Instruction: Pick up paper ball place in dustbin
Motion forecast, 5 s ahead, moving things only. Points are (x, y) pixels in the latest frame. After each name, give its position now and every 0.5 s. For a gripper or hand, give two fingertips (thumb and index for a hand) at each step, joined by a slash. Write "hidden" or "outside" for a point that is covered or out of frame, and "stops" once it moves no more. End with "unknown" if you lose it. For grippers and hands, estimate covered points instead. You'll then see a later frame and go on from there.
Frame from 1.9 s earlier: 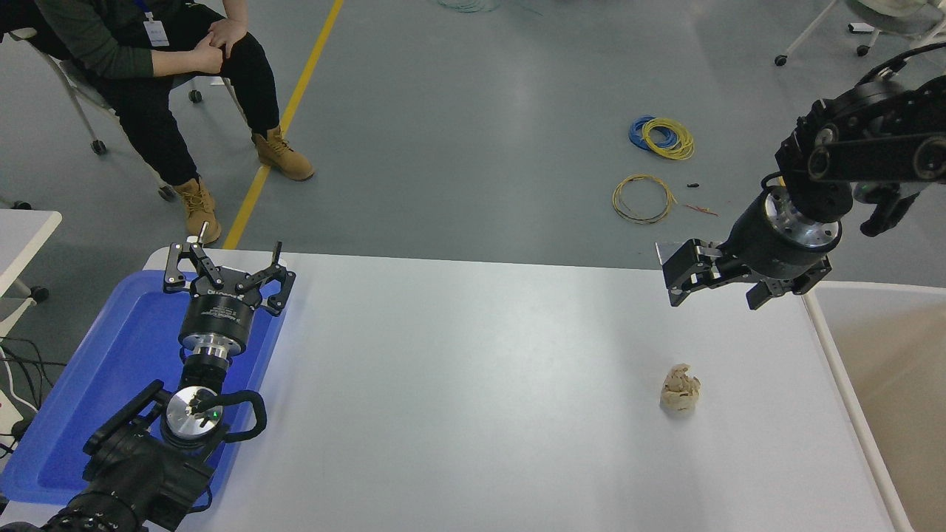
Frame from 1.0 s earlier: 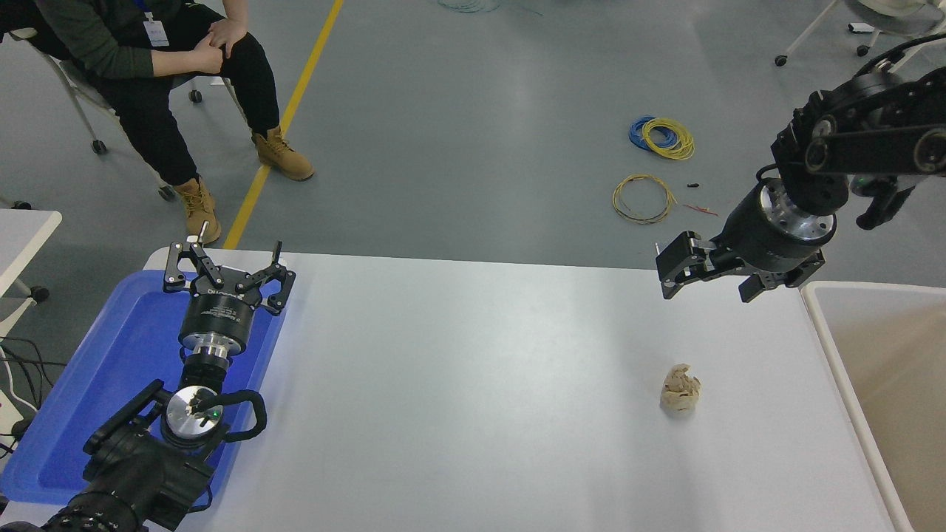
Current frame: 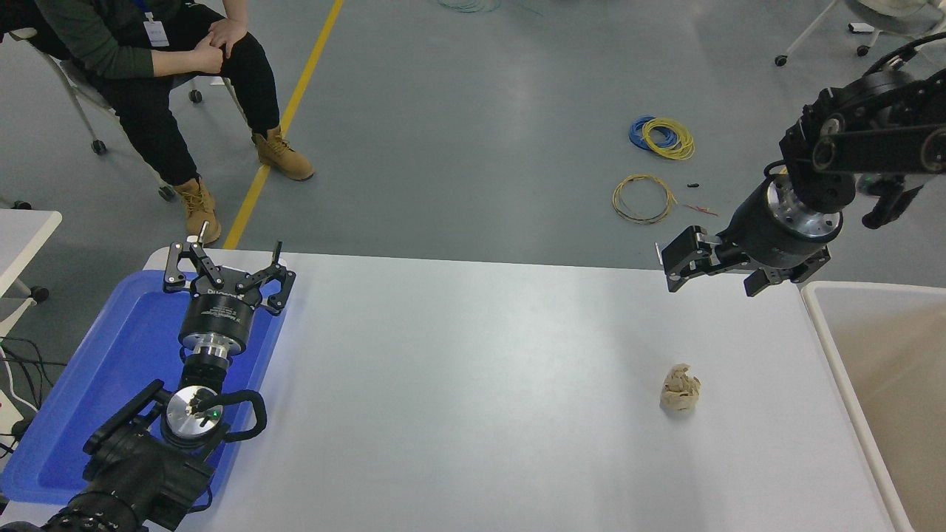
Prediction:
crumpled brown paper ball: (680, 389) (680, 389) (680, 389) (680, 389) (680, 389) (680, 389) (680, 389) (678, 390) (676, 390) (690, 367) (719, 330)
robot's right gripper: (676, 284)/(747, 288) (675, 281)/(746, 287) (686, 285)/(757, 290) (674, 305)/(739, 311) (650, 328)/(708, 335) (644, 348)/(700, 352) (650, 361)/(705, 365) (660, 380)/(701, 383) (675, 386)/(679, 386) (690, 364)/(690, 364) (720, 320)/(720, 320)

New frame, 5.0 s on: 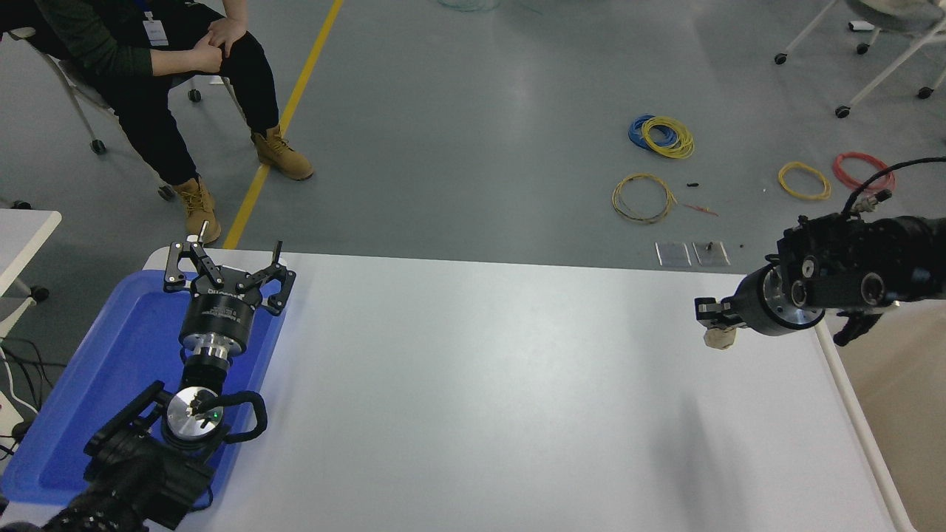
crumpled brown paper ball: (720, 330) (765, 266) (783, 240) (815, 236) (905, 232) hidden hidden hidden (943, 396) hidden hidden
robot's right gripper: (721, 319)/(721, 319) (764, 252)/(764, 252) (779, 227)/(779, 227) (817, 223)/(817, 223) (938, 218)/(938, 218) outside outside outside outside outside outside

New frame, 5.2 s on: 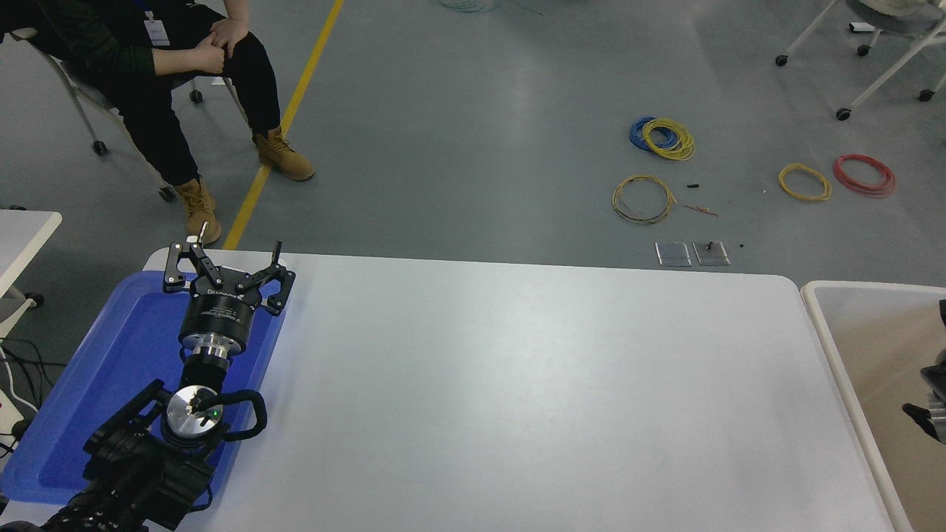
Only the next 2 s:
human hand on the left: (214, 38)/(223, 59) (214, 77)/(218, 91) (205, 65)/(212, 79) (211, 69)/(219, 82) (198, 56)/(210, 68)
human hand on the right: (214, 40)/(229, 56) (241, 49)/(259, 56) (204, 64)/(217, 77) (216, 74)/(229, 88) (226, 89)/(238, 100)
robot's right gripper: outside (915, 201)/(890, 258) (914, 120)/(859, 172) (890, 152)/(827, 192) unknown

